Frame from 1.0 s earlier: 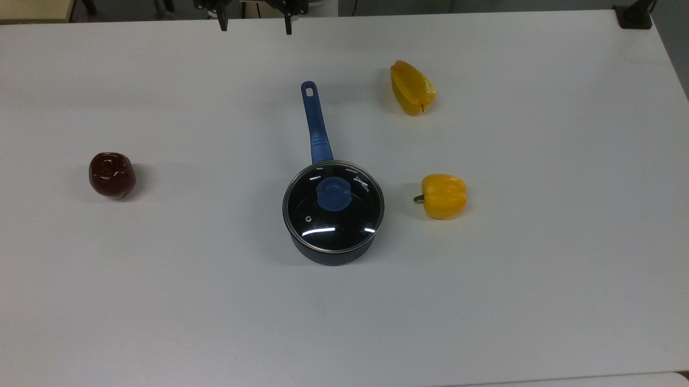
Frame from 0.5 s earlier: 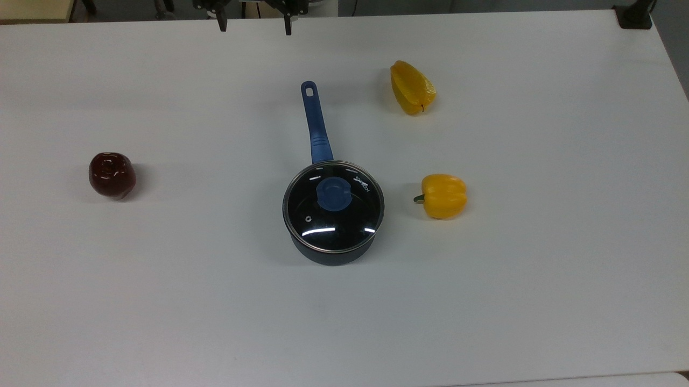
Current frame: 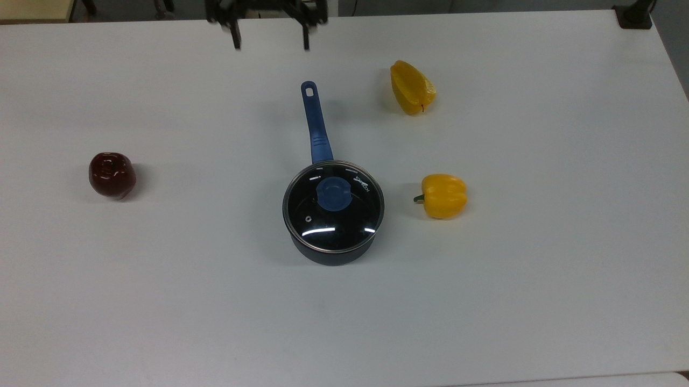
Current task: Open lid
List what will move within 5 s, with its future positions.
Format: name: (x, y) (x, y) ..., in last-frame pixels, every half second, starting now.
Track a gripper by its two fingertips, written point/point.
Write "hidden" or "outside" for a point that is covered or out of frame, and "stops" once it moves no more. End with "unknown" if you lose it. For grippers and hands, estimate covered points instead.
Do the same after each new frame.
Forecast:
glass lid with blue knob: (334, 206) (334, 206) (334, 206) (334, 206) (334, 206) (334, 205) (330, 197) (260, 170) (225, 164) (223, 179) (225, 187)
gripper: (238, 43)/(300, 43) (281, 141)/(339, 137) (305, 182)/(359, 176) (310, 194)/(361, 188) (313, 201)/(358, 196) (320, 202)/(353, 198) (318, 190)/(353, 186) (230, 157)/(265, 160) (198, 151)/(228, 156) (206, 171)/(235, 176) (205, 177)/(238, 182)

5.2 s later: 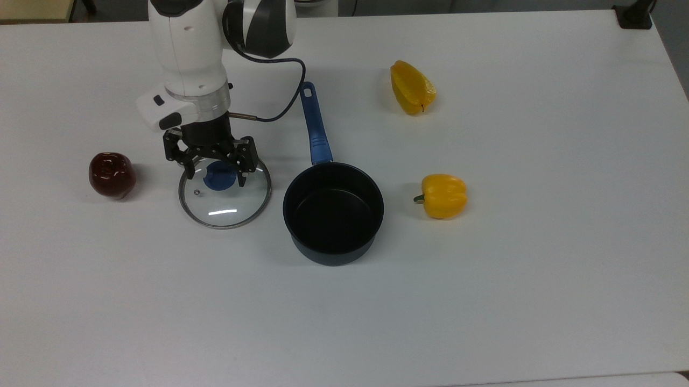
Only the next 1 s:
gripper: (197, 175)/(241, 182) (199, 141)/(251, 146) (235, 36)/(293, 40)

